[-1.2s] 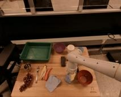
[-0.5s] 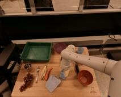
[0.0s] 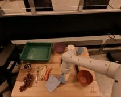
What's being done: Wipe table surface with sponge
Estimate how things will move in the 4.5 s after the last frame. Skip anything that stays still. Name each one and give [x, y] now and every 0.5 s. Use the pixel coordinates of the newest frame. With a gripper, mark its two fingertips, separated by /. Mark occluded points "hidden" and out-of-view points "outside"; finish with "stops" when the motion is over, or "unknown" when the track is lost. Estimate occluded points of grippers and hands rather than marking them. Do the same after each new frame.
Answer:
blue sponge: [63, 79] [66, 83] [67, 81] [68, 79] [69, 77] [67, 80] [65, 83] [67, 85] [71, 83] [72, 79]
folded gray cloth: [53, 83] [54, 85] [54, 85] [54, 85] [54, 85] [53, 86] [53, 87] stops
robot's right gripper: [64, 77]/[63, 76] [67, 81]/[66, 81] [71, 82]/[70, 81] [73, 78]/[72, 77] [70, 76]/[70, 75] [63, 77]/[63, 76] [64, 82]/[63, 81] [68, 84]/[68, 83] [72, 81]/[71, 81] [71, 77]/[71, 77]

